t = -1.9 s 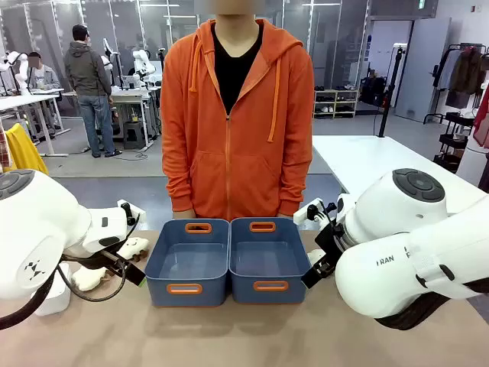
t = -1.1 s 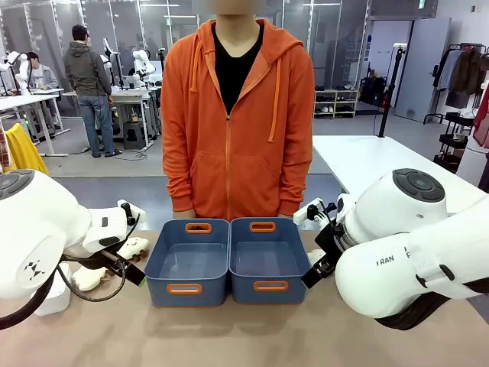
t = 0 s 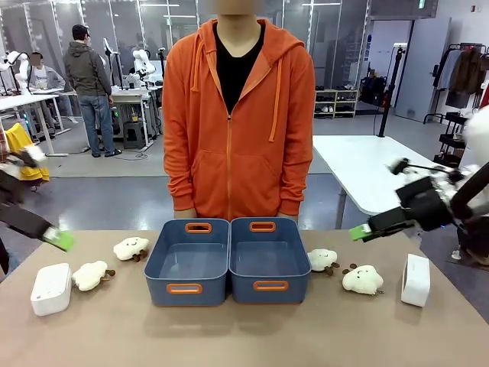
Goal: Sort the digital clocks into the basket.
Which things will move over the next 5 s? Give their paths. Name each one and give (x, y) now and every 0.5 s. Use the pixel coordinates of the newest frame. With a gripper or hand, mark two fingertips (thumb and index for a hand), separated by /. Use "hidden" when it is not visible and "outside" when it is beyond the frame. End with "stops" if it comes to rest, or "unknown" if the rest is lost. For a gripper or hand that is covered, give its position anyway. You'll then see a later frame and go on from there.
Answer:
white cloud plush toy: (131, 248) (131, 248) (131, 248) (131, 248) (131, 247) (131, 246) (131, 244) (175, 211) (238, 206) (269, 251) (271, 256)
hand on the left: (194, 225)/(187, 232) (195, 225)/(188, 232) (186, 222)/(179, 229) (177, 218)/(170, 227) (167, 221)/(160, 231) (157, 227)/(148, 241) (147, 234)/(136, 251) (187, 205)/(180, 222) (250, 206)/(243, 220) (284, 259)/(269, 268) (260, 240)/(247, 249)
hand on the right: (280, 226)/(288, 232) (281, 226)/(289, 232) (280, 225)/(287, 232) (278, 225)/(285, 232) (275, 224)/(281, 231) (270, 223)/(276, 230) (265, 221)/(271, 229) (276, 222)/(282, 229) (295, 224)/(300, 230) (303, 223)/(307, 228) (299, 220)/(303, 227)
robot's left gripper: (77, 250)/(76, 247) (11, 214)/(24, 236) (9, 226)/(21, 251) stops
robot's right gripper: (362, 238)/(351, 236) (386, 258)/(389, 238) (399, 264)/(406, 241) stops

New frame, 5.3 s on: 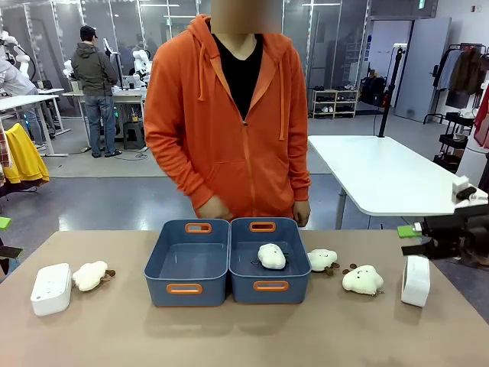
white digital clock: (416, 281) (416, 281) (416, 281) (416, 281) (416, 281) (416, 281) (416, 281) (418, 280) (423, 275) (429, 268) (426, 266)
white cloud plush toy: (322, 260) (322, 260) (322, 260) (322, 260) (322, 260) (321, 260) (315, 236) (291, 227) (265, 250) (260, 250) (248, 248)
hand on the left: (231, 217)/(222, 226) (196, 227)/(190, 234) (218, 225)/(211, 231) (226, 221)/(220, 228) (221, 219)/(214, 226) (206, 218)/(200, 226) (201, 219)/(196, 229) (203, 218)/(197, 225) (211, 215)/(204, 219) (214, 218)/(208, 222) (206, 226)/(200, 231)
hand on the right: (295, 219)/(300, 226) (300, 222)/(304, 229) (310, 225)/(314, 231) (311, 223)/(316, 230) (305, 217)/(309, 225) (312, 242)/(320, 257) (306, 227)/(316, 244) (283, 224)/(298, 236) (256, 251)/(273, 261) (268, 242)/(282, 251) (297, 214)/(303, 220)
robot's right gripper: (403, 254)/(401, 235) (409, 225)/(385, 206) (427, 240)/(393, 226) (439, 250)/(402, 236) (443, 265)/(405, 253) (442, 283)/(405, 271) (434, 282)/(408, 275) (424, 279)/(416, 277) (431, 273)/(411, 266) (444, 270)/(423, 263) (441, 268)/(421, 261)

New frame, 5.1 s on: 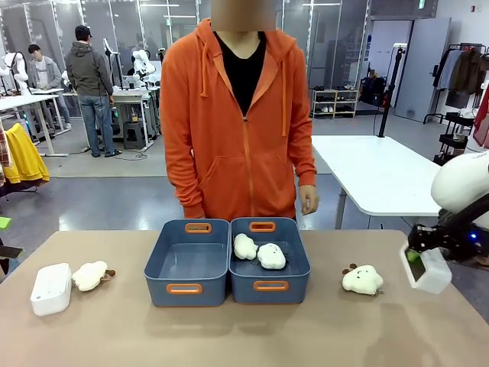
white digital clock: (426, 265) (354, 256) (278, 250) (204, 240) (183, 230) (190, 239) (198, 263) stops
white cloud plush toy: (92, 275) (92, 275) (92, 275) (92, 275) (92, 275) (92, 275) (92, 275) (92, 275) (92, 275) (103, 265) (121, 244)
hand on the left: (205, 228)/(199, 233) (201, 226)/(195, 233) (204, 224)/(197, 231) (215, 220)/(209, 227) (223, 218)/(217, 225) (218, 218)/(212, 225) (185, 219)/(178, 226) (142, 233)/(128, 246) (118, 251)/(102, 265) (125, 257)/(112, 266) (132, 237)/(121, 242)
hand on the right: (303, 208)/(307, 213) (298, 211)/(302, 217) (295, 213)/(300, 219) (303, 227)/(309, 232) (308, 228)/(313, 233) (305, 229)/(311, 234) outside outside outside outside outside
robot's right gripper: (434, 265)/(414, 258) (371, 242)/(357, 240) (280, 250)/(268, 251) (202, 232)/(189, 232) (189, 225)/(176, 225) (200, 232)/(181, 233) (205, 229)/(184, 230) stops

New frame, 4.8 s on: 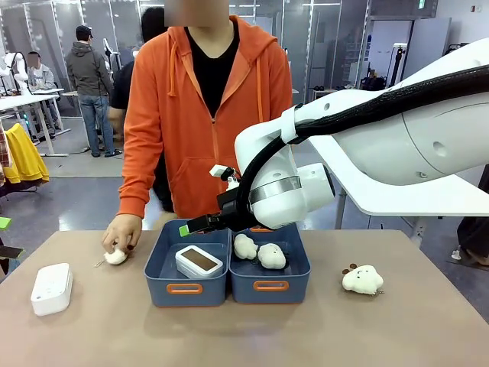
white cloud plush toy: (117, 252) (128, 232) (219, 207) (260, 244) (261, 239) stops
hand on the left: (132, 246)/(121, 252) (133, 224)/(122, 227) (217, 195)/(211, 209) (269, 235)/(258, 245) (249, 205)/(241, 213) (196, 224)/(190, 231) (200, 228)/(194, 233) (198, 227)/(192, 233) (214, 224)/(207, 230) (229, 221)/(223, 228) (222, 221)/(215, 228)
hand on the right: outside outside (294, 224)/(299, 230) (304, 225)/(309, 231) (308, 226)/(313, 232) (290, 223)/(296, 230) (287, 220)/(293, 229) (292, 222)/(298, 229) (302, 224)/(308, 231) (311, 226)/(316, 232) (310, 222)/(316, 228)
robot's left gripper: (10, 228)/(21, 253) (10, 228)/(21, 253) (9, 228)/(20, 253) (9, 228)/(20, 253) (9, 228)/(20, 253) (9, 228)/(20, 253) (9, 228)/(20, 253) (9, 228)/(20, 253) (9, 228)/(20, 253) (21, 223)/(12, 243) (35, 251)/outside
robot's right gripper: (205, 229)/(184, 230) (206, 229)/(184, 230) (233, 205)/(213, 191) (300, 191)/(287, 165) (368, 211)/(359, 181) (389, 216)/(381, 186) stops

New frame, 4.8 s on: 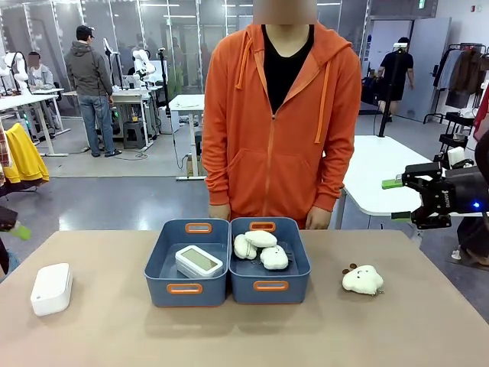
white digital clock: (51, 289) (51, 289) (51, 289) (51, 289) (51, 289) (51, 289) (49, 290) (46, 287) (38, 273) (55, 262) (112, 265)
white cloud plush toy: (362, 280) (362, 280) (359, 279) (340, 263) (310, 250) (282, 244) (260, 245) (258, 251) (256, 253) stops
hand on the left: (228, 221)/(221, 228) (212, 220)/(206, 229) (204, 220)/(198, 229) (200, 221)/(194, 230) (200, 222)/(194, 230) (200, 221)/(195, 230) (202, 220)/(196, 229) (207, 220)/(201, 228) (220, 224)/(214, 231) (214, 227)/(207, 234) (197, 229)/(191, 235)
hand on the right: (307, 226)/(313, 231) (313, 217)/(320, 225) (327, 252)/(343, 264) (322, 255)/(340, 269) (301, 246)/(312, 258) (279, 242)/(280, 253) (265, 245)/(257, 255) (260, 236)/(264, 254) (286, 222)/(291, 230) (295, 218)/(300, 224) (292, 219)/(296, 226)
robot's left gripper: (27, 235)/outside (40, 262)/outside (40, 260)/(0, 268) (54, 272)/(12, 279) (58, 279)/(16, 288) (64, 282)/(23, 291) (63, 291)/(32, 298) (55, 296)/(39, 299) (46, 287)/(13, 288) (48, 271)/(20, 266) (117, 273)/(87, 268)

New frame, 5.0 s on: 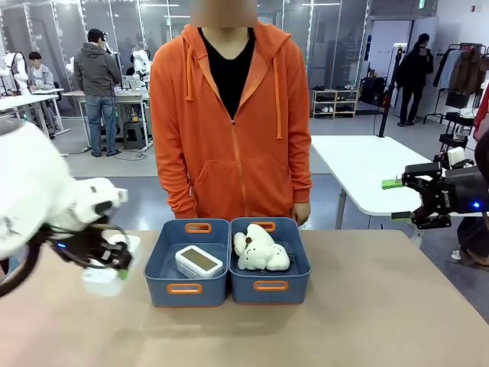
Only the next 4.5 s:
white digital clock: (112, 265) (157, 283) (157, 283) (158, 270) (170, 254) (181, 248) (181, 257) (173, 264) (169, 265) (169, 265)
hand on the left: (197, 229)/(191, 235) (189, 227)/(183, 233) (200, 228)/(194, 234) (217, 226)/(210, 232) (223, 225)/(216, 232) (212, 223)/(205, 230) outside outside outside outside
hand on the right: (292, 219)/(296, 226) (291, 220)/(296, 228) (293, 223)/(299, 230) (303, 227)/(309, 233) (308, 230)/(314, 236) (301, 231)/(307, 237) (292, 231)/(298, 237) (289, 230)/(295, 236) stops
robot's left gripper: (117, 273)/(87, 268) (169, 294)/(139, 286) (168, 294)/(138, 286) (169, 285)/(139, 278) (183, 261)/(154, 254) (196, 250)/(169, 245) (203, 255)/(171, 249) (205, 250)/(172, 244) stops

